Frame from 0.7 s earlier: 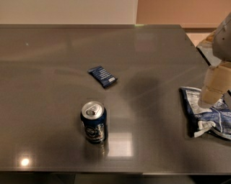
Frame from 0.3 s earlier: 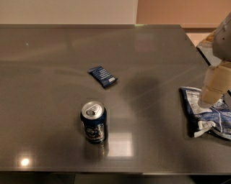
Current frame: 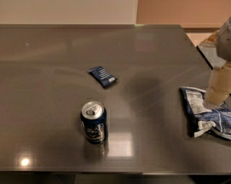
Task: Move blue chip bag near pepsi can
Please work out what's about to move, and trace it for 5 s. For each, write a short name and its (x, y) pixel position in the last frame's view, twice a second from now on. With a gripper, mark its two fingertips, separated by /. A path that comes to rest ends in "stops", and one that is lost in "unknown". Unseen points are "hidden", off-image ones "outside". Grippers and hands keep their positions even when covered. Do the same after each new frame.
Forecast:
robot gripper: (200, 45)/(208, 107) (205, 49)/(225, 109) (204, 58)/(230, 115) (203, 80)/(228, 124) (202, 84)/(225, 123) (200, 80)/(222, 116) (198, 70)/(226, 111) (197, 62)/(230, 107) (196, 62)/(230, 107) (197, 64)/(230, 110) (204, 73)/(230, 118)

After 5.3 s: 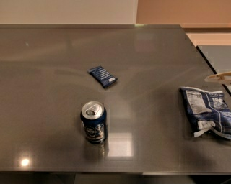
blue chip bag: (208, 113) (208, 113) (208, 113) (207, 112) (204, 109) (192, 108) (176, 106) (161, 110) (150, 111) (142, 115) (137, 124)
robot gripper: (205, 80)/(230, 125) (203, 85)/(230, 130) (200, 93)/(230, 136) (199, 102)/(229, 139) (202, 110)/(225, 134) (195, 112)/(205, 123) (180, 111)/(186, 119) (165, 115)/(171, 122) (153, 116)/(159, 124) (143, 116)/(154, 126) (132, 112)/(156, 132)

